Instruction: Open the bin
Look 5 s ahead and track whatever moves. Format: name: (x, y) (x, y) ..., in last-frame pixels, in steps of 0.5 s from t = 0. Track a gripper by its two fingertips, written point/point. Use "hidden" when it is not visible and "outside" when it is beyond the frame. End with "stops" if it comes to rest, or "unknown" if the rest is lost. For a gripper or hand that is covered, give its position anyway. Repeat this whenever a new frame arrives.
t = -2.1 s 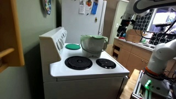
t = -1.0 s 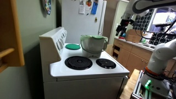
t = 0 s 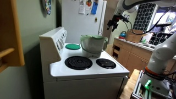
gripper: (112, 32)/(108, 30) (109, 35)/(106, 31) (107, 36)/(104, 32) (105, 36)/(103, 31) (104, 38)/(102, 33) (104, 39)/(102, 33) stops

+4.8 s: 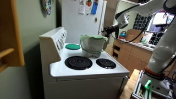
gripper: (103, 39)/(102, 33) (102, 39)/(101, 33) (101, 37)/(101, 31) (102, 34)/(102, 28) (105, 29)/(105, 23) (105, 28)/(106, 23) (102, 32)/(101, 28) (101, 33)/(101, 28) (97, 34)/(97, 30) (94, 37)/(94, 33) (94, 39)/(94, 35)

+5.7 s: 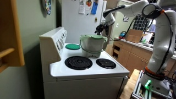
green bin lid: (94, 37) (94, 36) (95, 35) (95, 33) (96, 30) (97, 28) (97, 27) (98, 26) stops
gripper: (96, 39)/(95, 34) (96, 37)/(96, 32) (97, 36)/(97, 30) (98, 31)/(99, 24) (99, 25)/(101, 18) (100, 21)/(102, 12) (100, 19)/(103, 10) (102, 18)/(105, 8) (102, 17)/(105, 6) (102, 16)/(105, 6) (99, 19)/(101, 11)

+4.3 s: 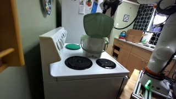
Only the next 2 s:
gripper: (103, 15)/(107, 5) (100, 17)/(102, 8) (102, 20)/(102, 13) (107, 23)/(109, 17) (111, 26)/(112, 21)

